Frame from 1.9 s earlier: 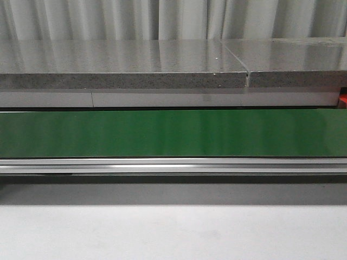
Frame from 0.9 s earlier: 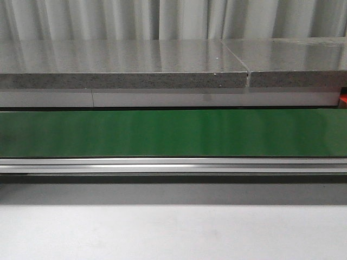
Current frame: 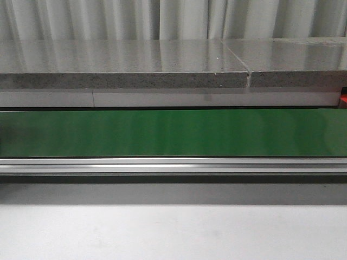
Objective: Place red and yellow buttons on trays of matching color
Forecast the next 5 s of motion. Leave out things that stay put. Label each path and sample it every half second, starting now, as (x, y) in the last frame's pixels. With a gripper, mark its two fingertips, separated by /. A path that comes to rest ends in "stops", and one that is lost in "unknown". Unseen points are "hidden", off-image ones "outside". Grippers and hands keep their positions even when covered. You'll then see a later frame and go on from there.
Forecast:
red mushroom push button: hidden (4, 111) (17, 108) (36, 108) (54, 108) (73, 108) (94, 108) (115, 108) (136, 107) (155, 107) (175, 107)

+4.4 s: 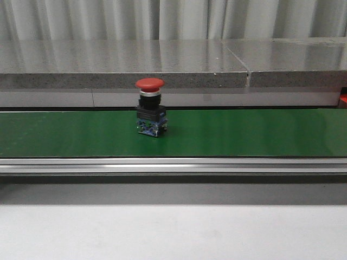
red mushroom push button: (151, 107) (171, 107) (190, 107) (209, 107) (229, 107) (251, 107) (271, 107) (291, 106) (312, 106) (331, 106) (345, 108)
yellow mushroom push button: hidden hidden hidden (0, 115) (5, 110) (20, 108) (38, 108) (57, 108) (77, 108) (96, 108) (116, 107)
robot's left gripper: outside outside outside outside outside/(20, 6) outside outside outside stops
robot's right gripper: outside outside outside outside outside outside outside outside outside outside (339, 89)/outside

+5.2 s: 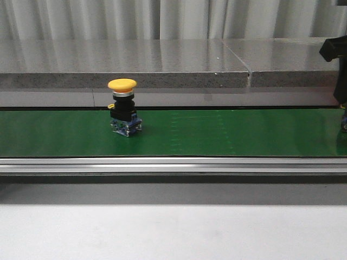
yellow mushroom push button: (124, 107) (144, 107) (164, 107) (183, 107) (203, 107) (223, 107) (243, 107) (265, 106) (287, 106) (310, 106) hidden
robot's right gripper: (346, 96)/outside outside outside outside outside outside outside outside (329, 99)/outside (295, 102)/(322, 98) outside

